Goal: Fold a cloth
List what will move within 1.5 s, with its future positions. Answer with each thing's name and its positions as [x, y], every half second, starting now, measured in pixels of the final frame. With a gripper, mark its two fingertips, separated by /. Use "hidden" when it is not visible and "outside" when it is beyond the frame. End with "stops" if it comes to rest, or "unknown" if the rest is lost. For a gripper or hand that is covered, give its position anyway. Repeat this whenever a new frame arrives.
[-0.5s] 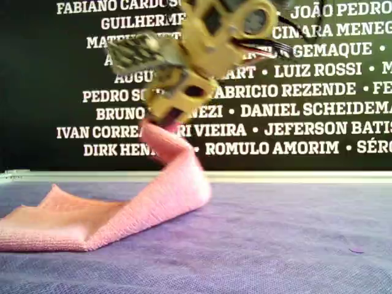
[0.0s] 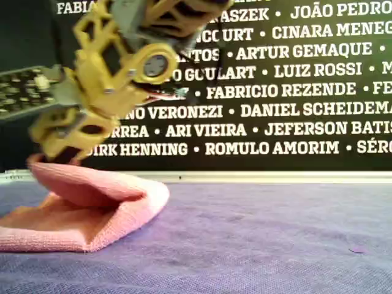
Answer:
pink cloth: [84, 209] [70, 213] [69, 213] [77, 217]
yellow robot gripper: [53, 168]/[39, 160] [22, 196]/[9, 189] [16, 191]/[2, 180] [32, 192]/[17, 179]

